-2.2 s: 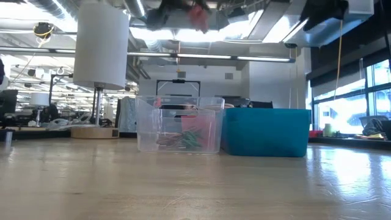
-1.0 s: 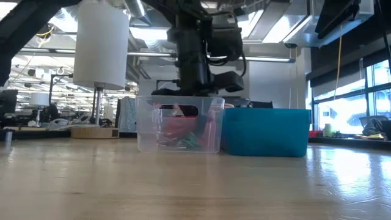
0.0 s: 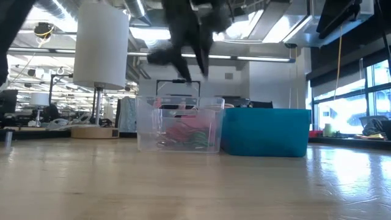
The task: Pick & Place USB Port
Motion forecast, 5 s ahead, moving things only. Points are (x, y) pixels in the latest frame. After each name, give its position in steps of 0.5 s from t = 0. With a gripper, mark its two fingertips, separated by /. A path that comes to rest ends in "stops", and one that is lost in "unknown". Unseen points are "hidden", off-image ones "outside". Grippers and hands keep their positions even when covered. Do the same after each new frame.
robot's left gripper: (191, 90)/(205, 85) outside outside outside outside outside outside outside stops
robot's right gripper: (318, 33)/(320, 39) outside outside outside outside outside outside outside outside outside outside

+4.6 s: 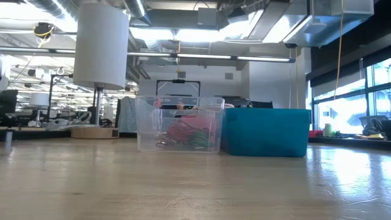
purple coiled USB cable: hidden hidden hidden hidden hidden hidden (164, 2) (178, 41) (188, 85) (182, 116) (182, 126)
robot's left gripper: outside outside outside outside outside outside outside (194, 39)/(195, 38) (200, 80)/(201, 80) (195, 114)/(196, 113) (193, 135)/(195, 134)

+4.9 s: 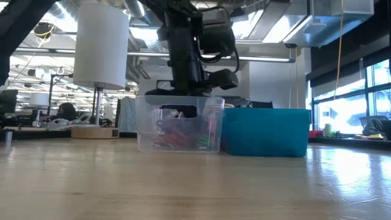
robot's left gripper: (194, 133)/(195, 132) (187, 132)/(196, 131) (196, 53)/(206, 44) outside outside outside outside outside (105, 21)/(99, 13) (99, 49)/(90, 44) (101, 51)/(93, 45)

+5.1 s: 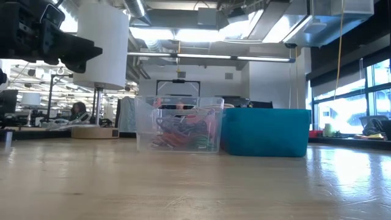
robot's right gripper: outside outside outside outside outside outside/(282, 7) outside/(297, 19) (332, 1)/(309, 25) (326, 23)/(308, 44) (316, 42)/(304, 59) (316, 42)/(304, 59)

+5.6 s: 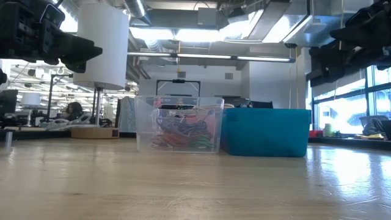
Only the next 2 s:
robot's right gripper: (331, 34)/(311, 51) (326, 39)/(308, 55) (324, 41)/(307, 56) stops

